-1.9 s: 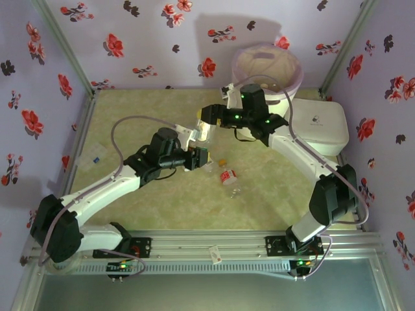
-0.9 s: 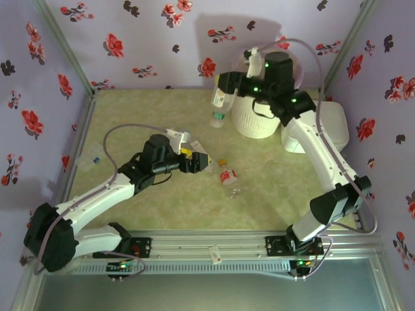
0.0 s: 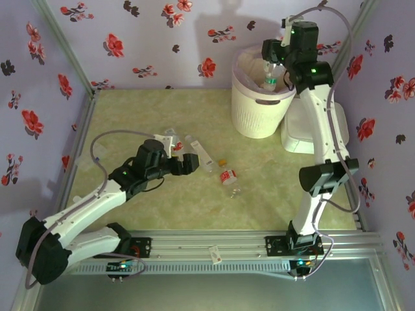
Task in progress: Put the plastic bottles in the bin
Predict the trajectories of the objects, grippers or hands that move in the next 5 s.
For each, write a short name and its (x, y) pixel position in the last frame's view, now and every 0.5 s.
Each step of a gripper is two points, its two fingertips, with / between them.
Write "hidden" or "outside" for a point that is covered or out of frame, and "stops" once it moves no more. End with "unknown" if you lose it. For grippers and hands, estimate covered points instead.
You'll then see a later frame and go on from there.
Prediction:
clear bottle with green band: (273, 67) (263, 76) (261, 82) hidden hidden hidden hidden hidden hidden hidden hidden
white-capped bottle with red and white label: (178, 150) (178, 150) (178, 150) (178, 150) (178, 150) (178, 150) (178, 150) (178, 150) (178, 150) (179, 143) (182, 133)
robot's left gripper: (178, 158)/(197, 158) (158, 166)/(178, 158) (157, 167)/(177, 159) (158, 168)/(177, 159) (158, 169)/(178, 161) (161, 169)/(180, 159) (170, 170)/(186, 160) (178, 167)/(191, 157) (182, 165)/(190, 159) (184, 163)/(191, 158) (180, 148)/(188, 146)
robot's right gripper: (268, 45)/(285, 46) (258, 63)/(273, 63) (255, 72)/(268, 71) (252, 79)/(264, 79) (251, 81)/(268, 81) (266, 70)/(290, 69) (268, 94)/(292, 95) (267, 100)/(290, 102) (267, 100)/(290, 102) (267, 101)/(290, 102) (234, 105)/(255, 102)

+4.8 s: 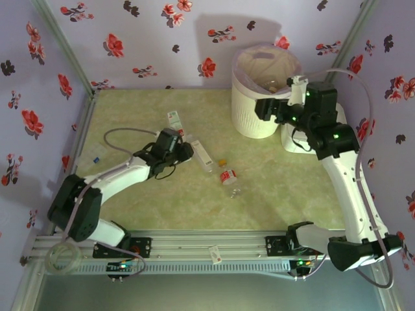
white-capped bottle with red and white label: (179, 135) (186, 128) (198, 128) (199, 128) (207, 116) (246, 78) (288, 54) (284, 63) (279, 72) (277, 78) (276, 82)
robot's left gripper: (182, 153)/(189, 150) (185, 150)/(193, 150) (196, 151)/(202, 152) (198, 151)/(203, 152) (195, 150)/(208, 153) (194, 152)/(207, 155) (192, 153)/(206, 156) (188, 154)/(203, 157) (187, 156)/(202, 158) stops
robot's right gripper: (259, 102)/(282, 102) (205, 116)/(224, 114) (195, 116)/(211, 117) (196, 115)/(204, 116) (203, 102)/(211, 103) (243, 64)/(254, 63) (286, 38)/(300, 39) (282, 48)/(294, 47) (273, 65)/(284, 64) (266, 79)/(276, 77) (266, 82)/(276, 81)

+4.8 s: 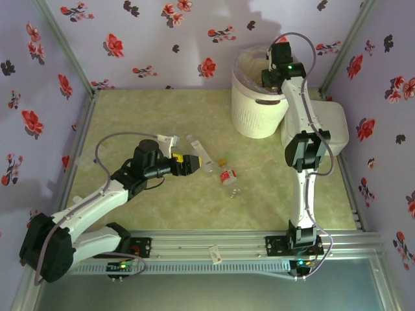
clear bottle with white label: (201, 154) (201, 154) (201, 154) (201, 154) (201, 154) (201, 154) (201, 152) (196, 144) (184, 128) (183, 129) (187, 130)
robot's left gripper: (185, 158)/(200, 159) (184, 158)/(200, 159) (179, 163)/(195, 154) (182, 161)/(200, 149) (196, 164)/(213, 156) (199, 169)/(213, 162) (201, 171)/(211, 165) (198, 162)/(209, 158) (182, 149)/(193, 147) (182, 150)/(191, 151) (185, 150)/(194, 151)
robot's right gripper: (266, 81)/(276, 79) (263, 79)/(277, 78) (272, 62)/(296, 60) (278, 77)/(304, 76) (279, 80)/(305, 79) (280, 78)/(307, 77) (280, 78)/(307, 77) (273, 79)/(300, 77) (224, 95)/(246, 88) (188, 111)/(205, 109) (179, 119)/(193, 119)

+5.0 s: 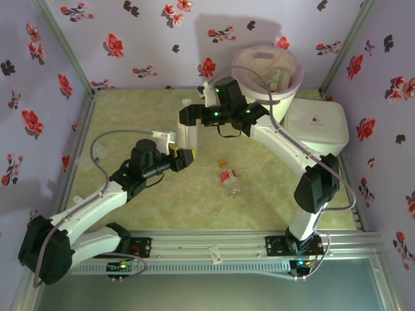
clear bottle with white label: (187, 130) (188, 128) (191, 120) (223, 100) (254, 79) (278, 64) (275, 70) (269, 76) (264, 80) stops
robot's left gripper: (185, 150)/(194, 151) (186, 148)/(194, 150) (182, 148)/(198, 151) (182, 150)/(198, 153) (182, 150)/(198, 153) (180, 151)/(197, 153) (177, 151)/(193, 153) (175, 152)/(192, 153) stops
robot's right gripper: (179, 119)/(193, 119) (181, 120)/(191, 120) (184, 110)/(194, 109) (222, 70)/(236, 67) (270, 45)/(286, 45) (268, 54)/(282, 51) (265, 69)/(277, 62) (261, 76)/(272, 69) (254, 86)/(271, 75) (256, 78)/(278, 66) (266, 62)/(294, 51)

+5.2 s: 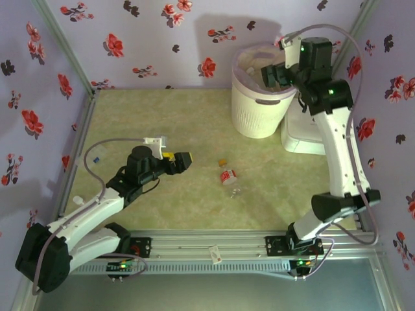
yellow-capped bottle with red label: (229, 179) (229, 179) (229, 179) (229, 179) (228, 178) (228, 169) (245, 117) (279, 58) (283, 66) (279, 72) (277, 77)
robot's left gripper: (173, 154)/(190, 154) (175, 155)/(192, 154) (176, 155)/(194, 154) (175, 152)/(192, 151) (173, 153)/(190, 150) (171, 155)/(188, 151) (170, 156)/(186, 152) (166, 156)/(183, 152) (165, 159)/(181, 155) stops
robot's right gripper: (268, 69)/(297, 60) (245, 112)/(271, 103) (236, 160)/(256, 153) (222, 185)/(240, 179) (222, 188)/(238, 183) (225, 184)/(238, 179) (231, 125)/(246, 120) (275, 59)/(291, 59) (276, 71)/(289, 71) (271, 78)/(282, 78) (269, 81)/(280, 81)

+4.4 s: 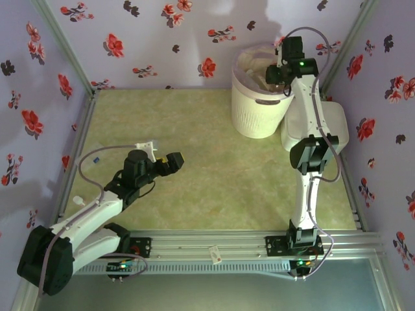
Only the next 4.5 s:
yellow-capped bottle with red label: (279, 71) (277, 76) (275, 81) stops
robot's left gripper: (165, 159)/(181, 155) (165, 159)/(181, 155) (165, 159)/(181, 155) (165, 159)/(181, 155) (163, 152)/(181, 150) (146, 142)/(170, 142) (127, 147)/(152, 149) (110, 155)/(134, 153) (113, 147)/(136, 146) (111, 144)/(134, 142)
robot's right gripper: (271, 77)/(283, 77) (269, 81)/(280, 81) (267, 81)/(282, 81) (271, 68)/(292, 68) (268, 89)/(292, 86) (268, 128)/(295, 128) (274, 155)/(298, 157) (282, 149)/(306, 155) (289, 150)/(312, 158) (286, 142)/(308, 149)

